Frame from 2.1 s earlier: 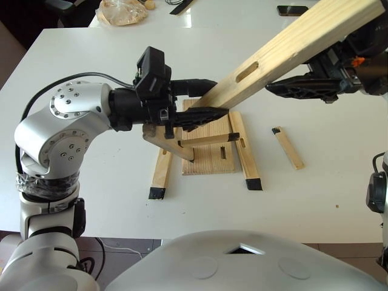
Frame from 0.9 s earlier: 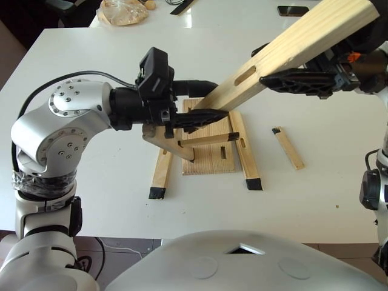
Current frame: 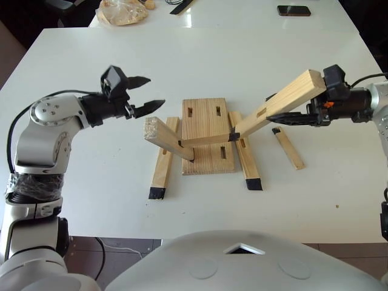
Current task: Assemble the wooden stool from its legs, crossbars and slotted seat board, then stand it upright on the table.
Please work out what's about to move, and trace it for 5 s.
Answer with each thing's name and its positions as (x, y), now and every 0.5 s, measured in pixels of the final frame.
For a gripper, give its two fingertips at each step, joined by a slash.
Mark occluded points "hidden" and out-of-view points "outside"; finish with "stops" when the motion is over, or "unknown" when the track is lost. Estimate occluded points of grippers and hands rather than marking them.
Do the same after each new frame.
wooden stool leg: (278, 104) (267, 127) (264, 126) (258, 127) (255, 124) (254, 124) (252, 125) (251, 125) (251, 123) (251, 122) (255, 131)
wooden stool leg: (167, 140) (167, 140) (167, 140) (168, 142) (171, 139) (174, 137) (174, 136) (172, 136) (173, 133) (173, 133) (176, 149)
short wooden crossbar: (209, 140) (209, 140) (209, 140) (210, 140) (212, 138) (213, 137) (212, 137) (210, 137) (211, 135) (211, 135) (215, 147)
left gripper: (151, 79)/(166, 101) (149, 132)/(159, 156) (155, 136)/(167, 159) (173, 139)/(186, 161) (179, 143)/(192, 164) (183, 143)/(195, 163) (181, 140)/(192, 161) (166, 132)/(179, 154) (151, 122)/(169, 145) (131, 114)/(160, 127) (135, 112)/(169, 122)
right gripper: (266, 99)/(266, 118) (253, 123)/(255, 142) (251, 121)/(253, 139) (244, 123)/(247, 143) (241, 120)/(245, 139) (239, 120)/(244, 139) (237, 121)/(242, 140) (238, 121)/(242, 142) (258, 119)/(257, 140) (287, 106)/(273, 125) (266, 104)/(247, 118)

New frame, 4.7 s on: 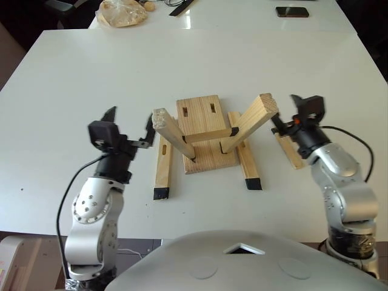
slotted wooden seat board: (205, 133) (205, 149) (207, 149) (206, 149) (204, 150) (198, 152) (192, 154) (189, 154) (197, 148) (205, 141) (208, 138)
wooden stool leg: (251, 122) (258, 137) (262, 136) (260, 136) (257, 134) (249, 122) (241, 111) (231, 99) (212, 87) (193, 75) (185, 70)
wooden stool leg: (173, 133) (178, 159) (181, 158) (180, 158) (182, 159) (196, 161) (211, 163) (224, 158) (233, 124) (241, 90) (245, 76)
short wooden crossbar: (211, 135) (217, 155) (220, 154) (219, 154) (219, 153) (221, 146) (223, 139) (224, 130) (220, 110) (216, 91) (214, 83)
wooden stool leg: (165, 158) (162, 158) (164, 158) (151, 161) (139, 163) (134, 164) (130, 166) (126, 167) stops
wooden stool leg: (245, 150) (246, 150) (253, 149) (275, 152) (293, 154) stops
short wooden crossbar: (288, 148) hidden (291, 150) (298, 150) (304, 151) stops
left gripper: (116, 106)/(152, 113) (147, 116)/(179, 128) (159, 133)/(184, 156) (163, 110)/(188, 136) (165, 89)/(191, 118) (161, 79)/(186, 106) (157, 69)/(180, 95) (156, 64)/(177, 88) (163, 77)/(182, 99) (169, 89)/(187, 110) outside
right gripper: (291, 95)/(270, 114) (250, 110)/(232, 121) (243, 116)/(233, 132) (261, 128)/(253, 147) (274, 139)/(267, 161) (263, 154)/(260, 177) (253, 169)/(253, 193) (244, 176)/(246, 200) (243, 151)/(241, 171) (243, 126)/(236, 143) (258, 84)/(244, 95)

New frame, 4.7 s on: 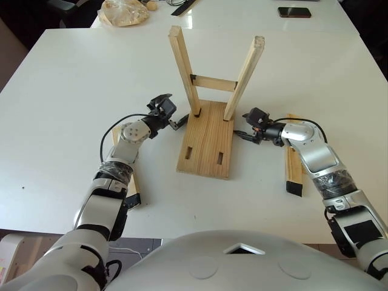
wooden stool leg: (293, 154) (293, 154) (293, 154) (293, 154) (294, 154) (294, 154) (294, 154) (293, 154) (293, 154) (293, 154) (286, 153)
left gripper: (172, 95)/(189, 114) outside outside outside (182, 0)/(211, 0) (153, 42)/(183, 43) (116, 95)/(148, 98) (114, 121)/(146, 127) (126, 124)/(155, 128) (129, 120)/(158, 122) (133, 123)/(161, 125)
right gripper: (242, 116)/(233, 131) (269, 63)/(250, 71) (295, 11)/(268, 12) (294, 5)/(267, 13) (287, 17)/(261, 28) (298, 59)/(274, 70) (313, 107)/(291, 117) (322, 138)/(300, 146) (325, 145)/(303, 151) (329, 141)/(306, 146) (313, 155)/(292, 160)

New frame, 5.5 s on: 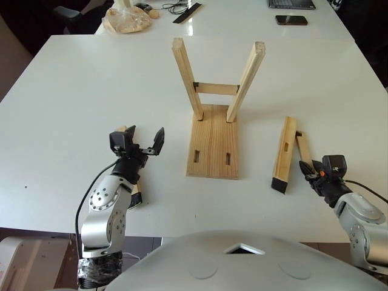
short wooden crossbar: (305, 153) (338, 97) (274, 27) (230, 72) (224, 94) (208, 92) (124, 118) (98, 138) (99, 148) (100, 150) (104, 150)
left gripper: (135, 125)/(163, 127) (122, 75)/(156, 81) (237, 47)/(253, 72) (255, 50)/(264, 78) (247, 73)/(252, 91) (225, 74)/(228, 90) (141, 109)/(145, 121) (113, 131)/(116, 143) (114, 141)/(115, 153) (116, 144)/(117, 155) (121, 144)/(122, 155)
right gripper: (312, 160)/(299, 161) (346, 109)/(332, 109) (284, 38)/(278, 50) (257, 87)/(255, 104) (250, 98)/(252, 116) (247, 98)/(249, 118) (274, 88)/(269, 102) (272, 99)/(263, 111) (265, 104)/(257, 116) (262, 109)/(254, 121) (259, 113)/(251, 125)

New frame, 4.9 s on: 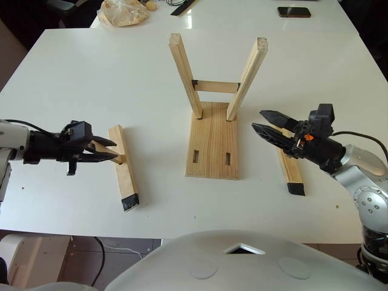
wooden stool leg: (123, 167) (138, 164) (157, 161) (168, 157) (169, 154) (166, 153) (147, 158) (154, 157) (158, 152) (161, 144) (159, 140)
short wooden crossbar: (101, 150) (119, 149) (142, 143) (156, 138) (157, 137) (151, 137) (136, 139) (152, 136) (152, 132) (151, 125) (149, 122)
left gripper: (117, 144)/(118, 155) (135, 143)/(136, 154) (156, 136)/(158, 146) (169, 130)/(172, 140) (170, 128)/(173, 138) (163, 129)/(166, 139) (149, 133)/(152, 143) (170, 130)/(172, 140) (167, 122)/(171, 131) (162, 112)/(168, 120) (158, 111)/(165, 119)
right gripper: (259, 112)/(252, 124) (255, 117)/(248, 130) (254, 119)/(247, 132) (249, 120)/(243, 133) (248, 118)/(241, 131) (249, 115)/(242, 127) (249, 115)/(242, 127) (249, 112)/(242, 125) (250, 110)/(243, 122) (251, 107)/(244, 120) (252, 105)/(246, 118)

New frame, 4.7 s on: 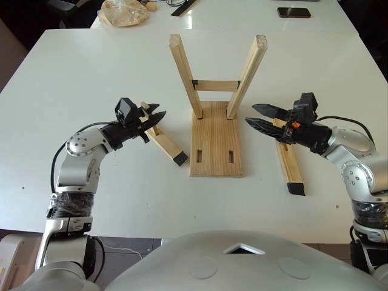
wooden stool leg: (161, 138) (158, 141) (156, 145) (153, 145) (150, 143) (150, 143) (150, 143) (150, 143) (151, 144) (154, 143) (159, 142)
short wooden crossbar: (150, 119) (148, 125) (145, 131) (143, 132) (142, 129) (142, 128) (139, 129) (138, 130) (137, 131) (142, 129) (149, 125)
left gripper: (159, 105)/(166, 112) (156, 115)/(165, 123) (153, 125)/(163, 135) (149, 112)/(161, 123) (143, 83)/(158, 97) (153, 60)/(169, 73) (156, 76)/(171, 88) (167, 105)/(179, 118) (179, 135)/(189, 150) (173, 144)/(184, 159) (154, 140)/(169, 152)
right gripper: (252, 106)/(245, 119) (253, 105)/(246, 118) (255, 104)/(248, 116) (255, 103)/(249, 116) (255, 103)/(249, 116) (253, 104)/(246, 117) (252, 104)/(245, 117) (253, 105)/(246, 117) (254, 106)/(247, 118) (256, 109)/(248, 121) (258, 112)/(250, 124)

